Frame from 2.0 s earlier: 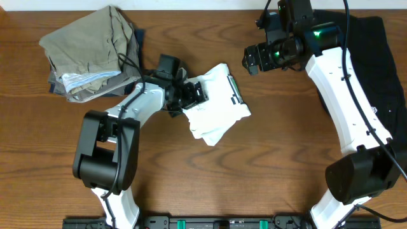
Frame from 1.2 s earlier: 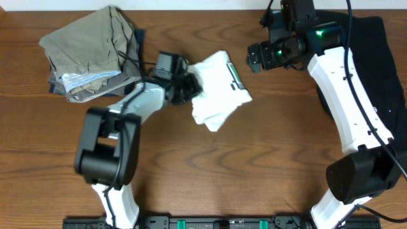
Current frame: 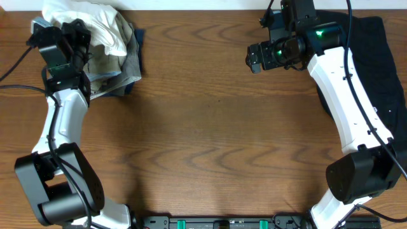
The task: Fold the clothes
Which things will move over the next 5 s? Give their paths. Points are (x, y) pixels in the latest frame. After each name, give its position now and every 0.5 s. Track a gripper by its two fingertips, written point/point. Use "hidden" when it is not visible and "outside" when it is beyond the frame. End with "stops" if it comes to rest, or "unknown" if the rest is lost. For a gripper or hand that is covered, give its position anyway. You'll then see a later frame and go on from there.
folded white shirt: (86, 27) (88, 43) (88, 50) (86, 52) (92, 50) stops
robot's left gripper: (77, 23)/(77, 22) (79, 48)/(79, 45) (89, 86)/(99, 60) (58, 63)/(87, 45) (67, 40)/(96, 32) (80, 55)/(108, 49) (56, 37)/(89, 31) (53, 63)/(87, 49) (72, 102)/(103, 87) stops
robot's right gripper: (247, 61)/(276, 55) (247, 63)/(276, 57) (246, 62)/(275, 55) (245, 59)/(274, 52) (245, 61)/(275, 54) (245, 61)/(275, 54) (245, 60)/(274, 52) (242, 25)/(273, 15) (241, 10)/outside (253, 36)/(288, 26) (288, 87)/(325, 82)

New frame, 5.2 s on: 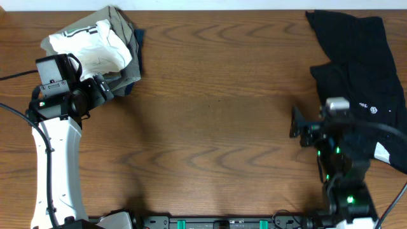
robot's left gripper: (72, 102)/(103, 87) (72, 102)/(103, 87) (72, 102)/(103, 87) (72, 102)/(103, 87) (72, 102)/(103, 87) (80, 98)/(117, 87) (104, 119)/(137, 116) (109, 129)/(141, 126) stops
robot's right gripper: (294, 108)/(330, 106) (292, 127)/(325, 125) (295, 128)/(329, 127) stops

